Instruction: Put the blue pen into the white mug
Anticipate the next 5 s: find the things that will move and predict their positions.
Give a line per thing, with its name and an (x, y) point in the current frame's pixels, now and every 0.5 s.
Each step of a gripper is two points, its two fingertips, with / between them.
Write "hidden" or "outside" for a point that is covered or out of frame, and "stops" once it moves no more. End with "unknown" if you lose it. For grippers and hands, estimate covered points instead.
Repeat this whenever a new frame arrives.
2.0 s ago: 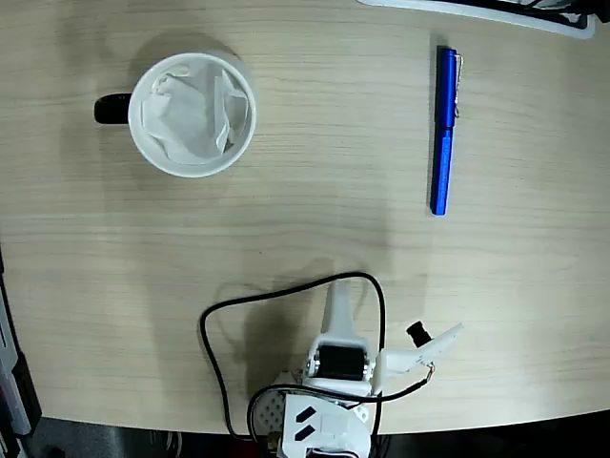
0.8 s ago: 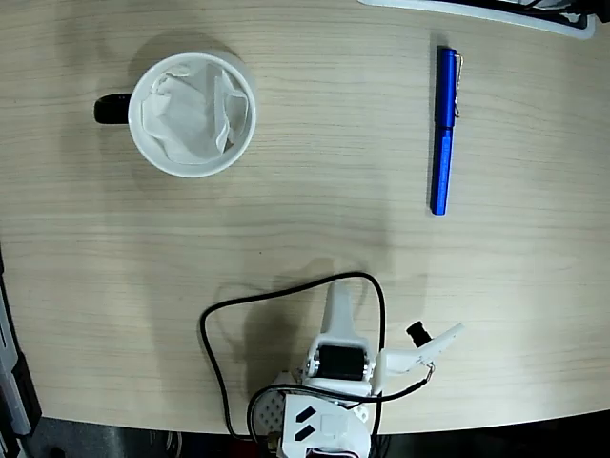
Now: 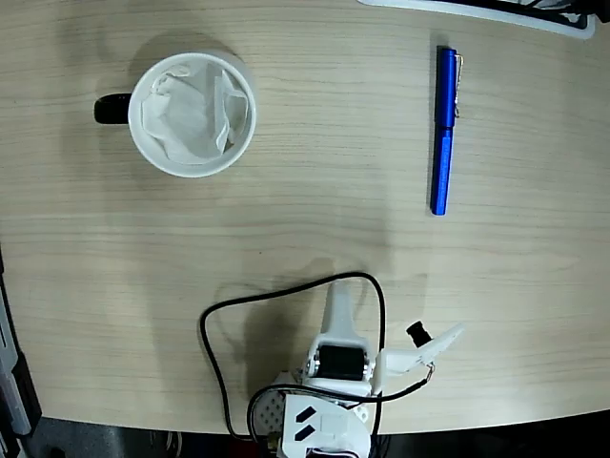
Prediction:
gripper: (338, 280)/(338, 280) (338, 280)/(338, 280) (338, 280)/(338, 280) (341, 281)/(341, 281) (348, 288)/(348, 288) (367, 290)/(367, 290) (387, 279)/(387, 279) (405, 285)/(405, 285) (441, 261)/(441, 261) (462, 212)/(457, 209) (488, 159)/(460, 146)

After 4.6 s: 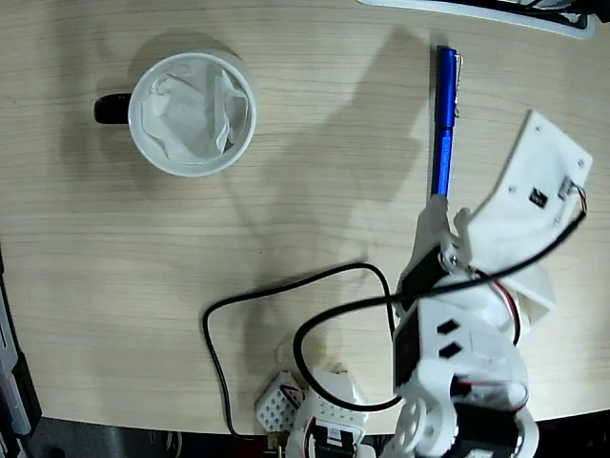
gripper: (464, 202)/(450, 194) (500, 146)/(471, 134) (496, 126)/(468, 116) (493, 104)/(462, 94) (478, 96)/(447, 86) (469, 96)/(434, 86) (466, 93)/(434, 84) (467, 91)/(452, 87) (462, 87)/(452, 84) (479, 70)/(467, 67) (473, 40)/(459, 38)

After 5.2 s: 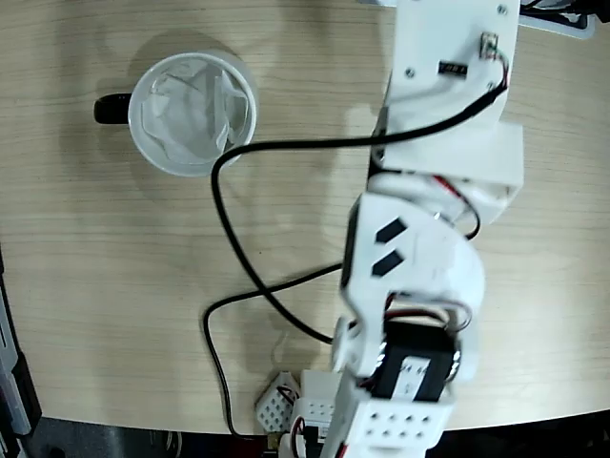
blue pen: hidden (376, 98) (221, 138) (181, 150) (152, 155) (165, 108) (173, 83) stops
gripper: (454, 39)/(438, 37) (389, 98)/(370, 97) (222, 163)/(202, 166) (170, 178)/(153, 181) (160, 170)/(146, 174) (167, 159)/(140, 167) (201, 201)/(197, 203) (354, 261)/(354, 261) (359, 231)/(359, 231) (343, 259)/(343, 259) (337, 281)/(337, 281)

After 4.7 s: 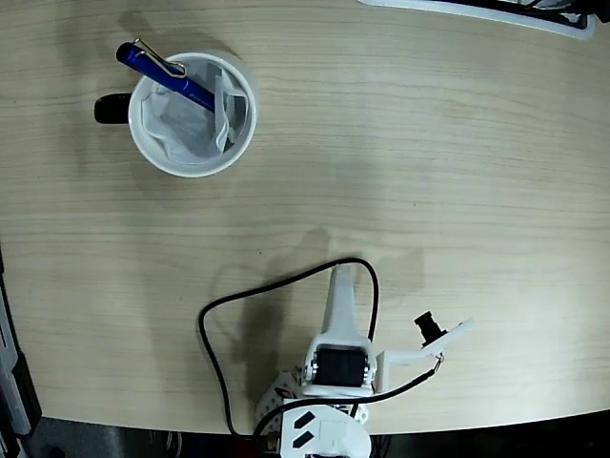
gripper: (341, 268)/(341, 268) (336, 282)/(336, 282) stops

